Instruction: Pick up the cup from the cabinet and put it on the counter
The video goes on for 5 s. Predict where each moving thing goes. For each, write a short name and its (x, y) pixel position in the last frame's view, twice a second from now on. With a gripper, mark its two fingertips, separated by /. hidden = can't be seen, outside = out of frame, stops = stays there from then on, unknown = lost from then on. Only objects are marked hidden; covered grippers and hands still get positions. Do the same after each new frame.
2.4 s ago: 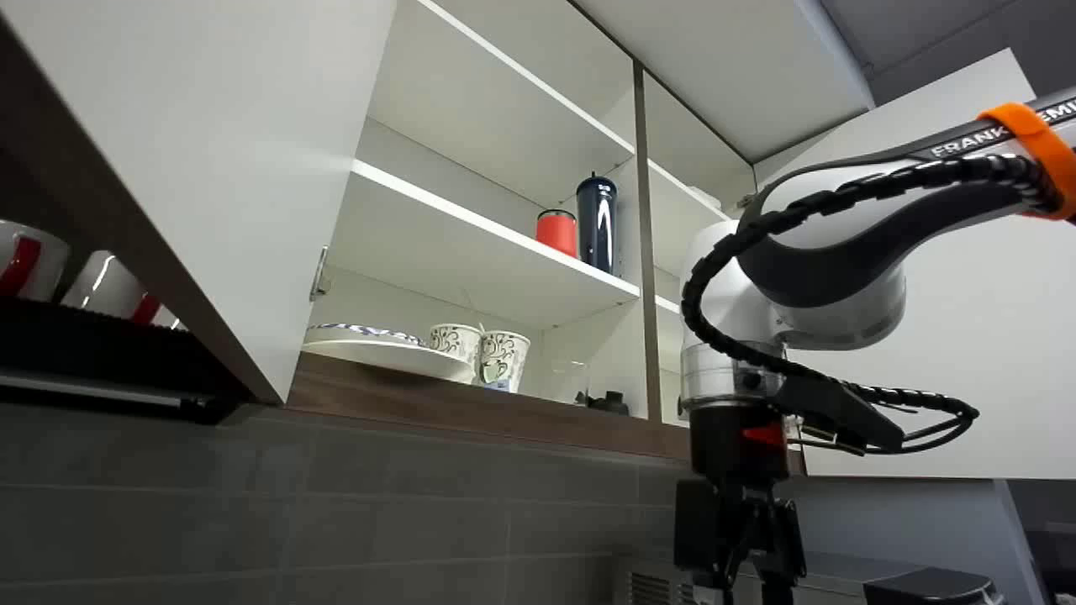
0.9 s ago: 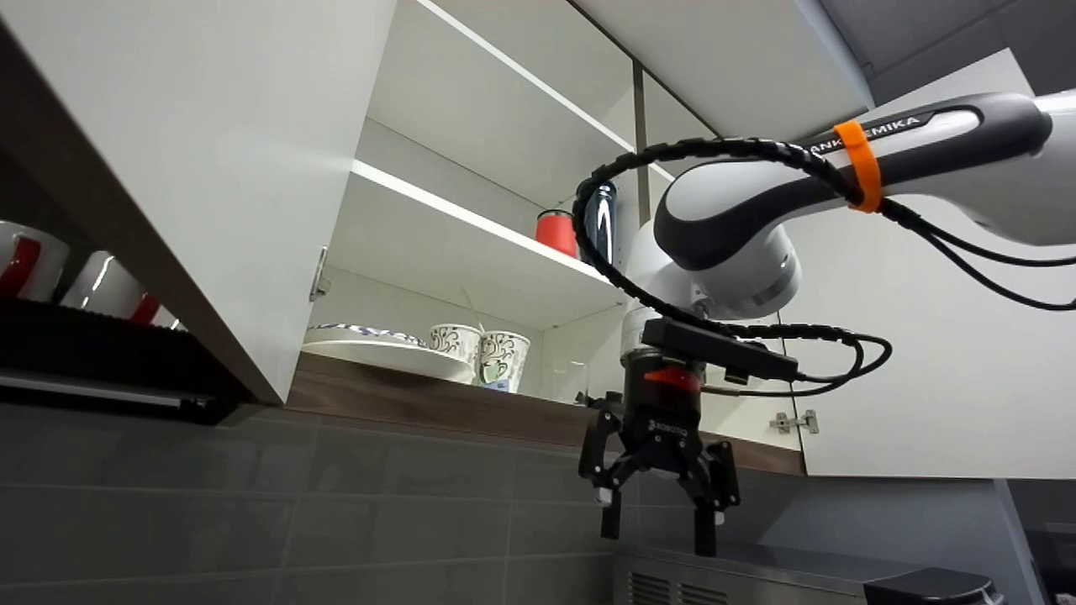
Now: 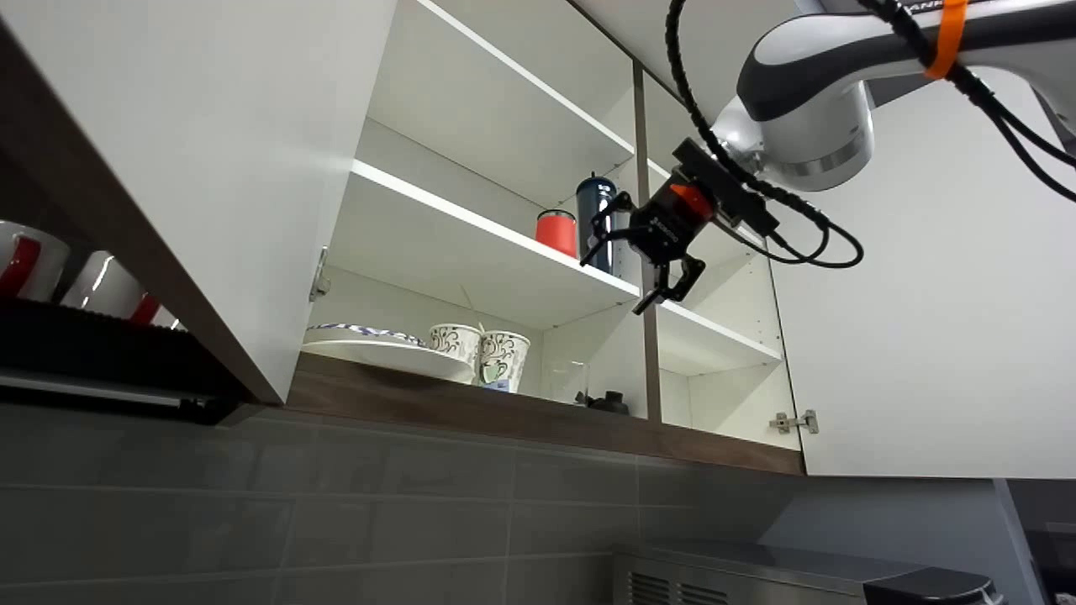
patterned paper cup with wooden stick: (501, 365) (501, 365) (501, 365) (501, 365) (501, 365) (501, 365) (503, 364) (506, 361) (511, 355) (523, 336) (545, 333)
gripper: (634, 315)/(584, 271) (573, 307)/(538, 262) (590, 330)/(550, 295) (576, 343)/(534, 310) (559, 345)/(518, 313) (550, 352)/(510, 321) (547, 362)/(515, 339) (537, 362)/(528, 356) (539, 353)/(538, 352) (551, 335)/(549, 334) (570, 308)/(568, 307)

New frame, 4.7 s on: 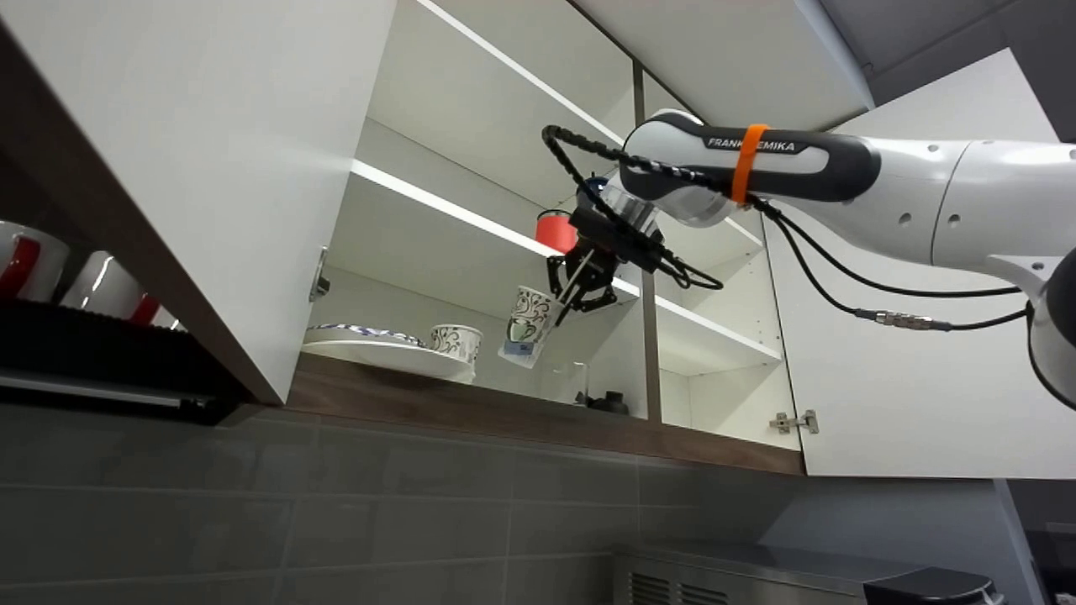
patterned paper cup with wooden stick: (528, 328) (553, 336) (579, 374) (607, 455) (619, 476) (630, 594) hidden hidden hidden hidden hidden
gripper: (557, 324)/(556, 323) (577, 309)/(576, 308) (598, 365)/(597, 364) (621, 435)/(620, 434) (629, 448)/(628, 447) (636, 563)/(635, 563) outside outside outside outside outside

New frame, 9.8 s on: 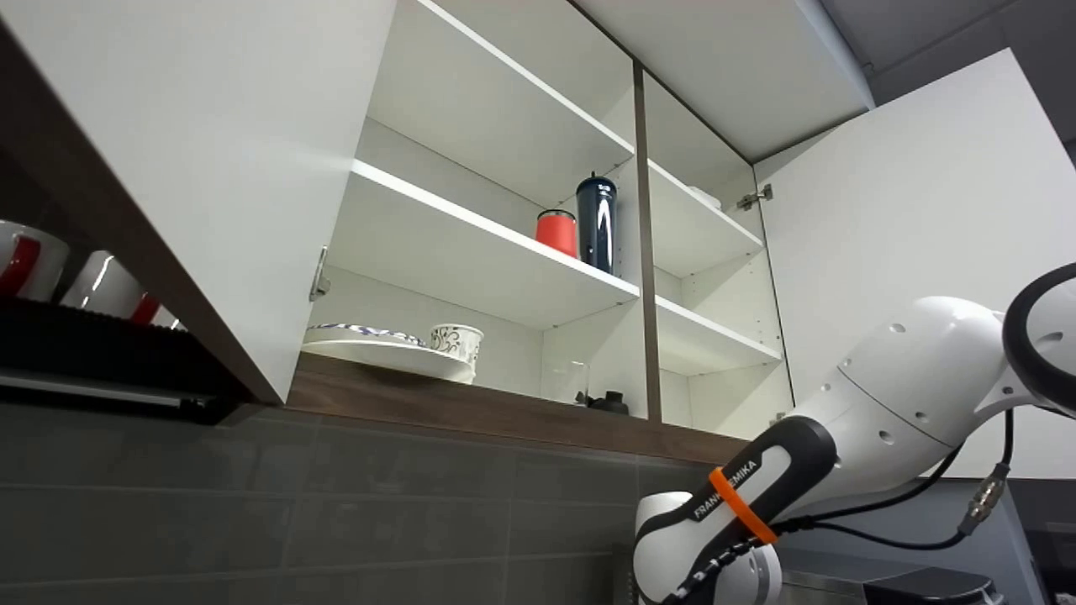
gripper: outside outside outside outside (702, 589)/(656, 572) (679, 537)/(635, 504) (646, 488)/(607, 436) (611, 360)/(574, 300) (559, 319)/(524, 263) (549, 321)/(514, 267) (527, 338)/(488, 293)

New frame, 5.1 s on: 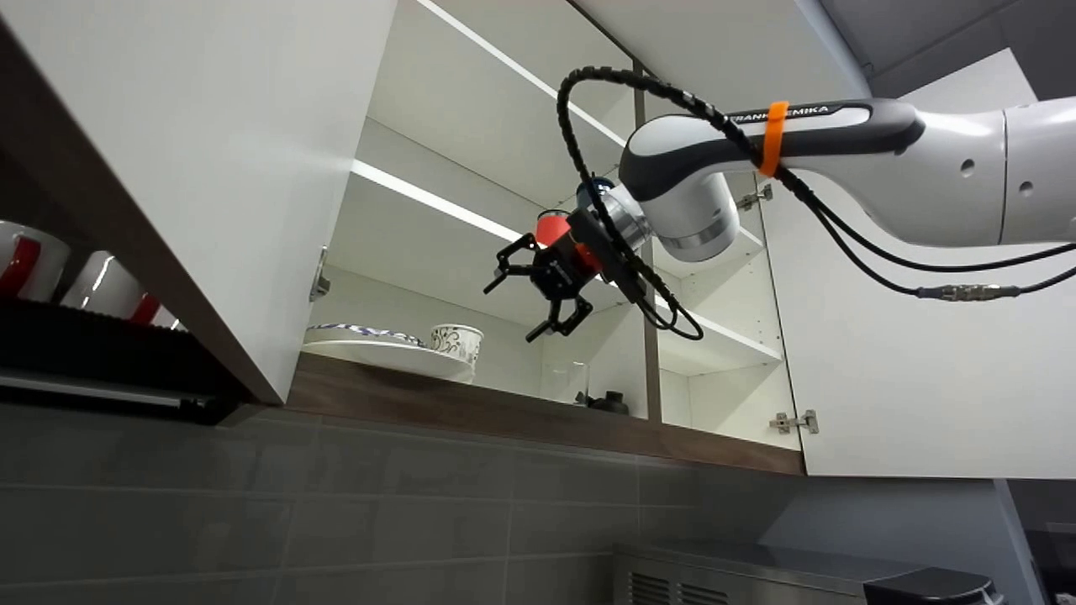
patterned paper cup: (452, 358) (452, 358) (452, 358) (452, 358) (460, 356) (473, 349) (485, 336) (524, 338) (581, 349) (625, 393) (616, 461)
gripper: (526, 339)/(487, 295) (519, 343)/(480, 302) (509, 348)/(469, 312) (507, 355)/(468, 322) (504, 362)/(481, 345) (499, 352)/(497, 351) (507, 333)/(505, 332) (551, 335)/(549, 333) (593, 340)/(591, 338) (624, 384)/(623, 382) (612, 438)/(610, 437)

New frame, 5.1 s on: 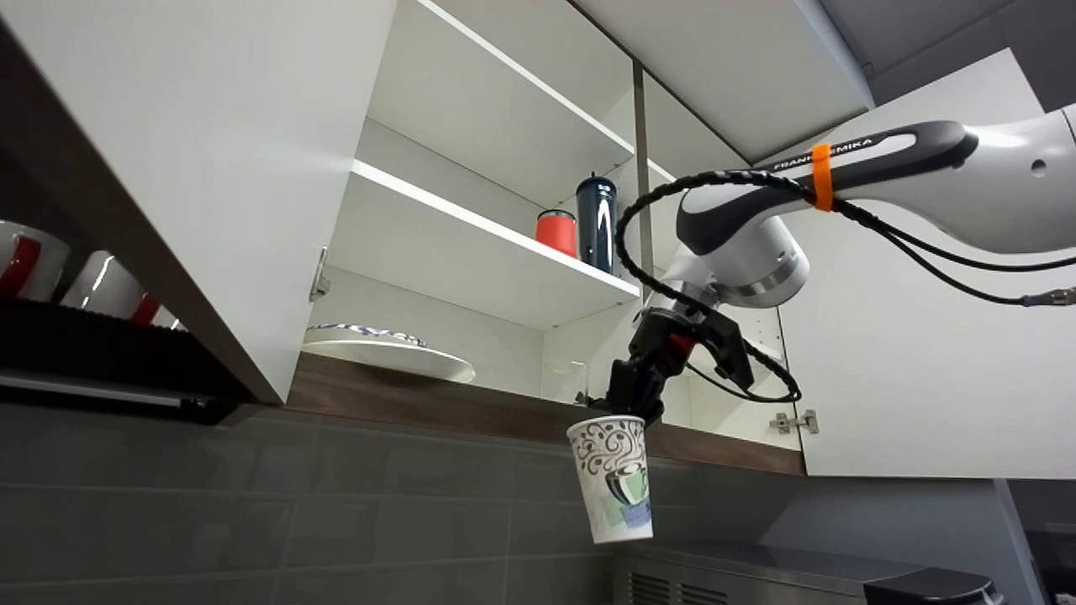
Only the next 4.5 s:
patterned paper cup: (614, 479) (617, 578) hidden hidden hidden hidden hidden hidden hidden hidden
gripper: (609, 455)/(608, 454) (614, 544)/(613, 543) outside outside outside outside outside outside outside outside

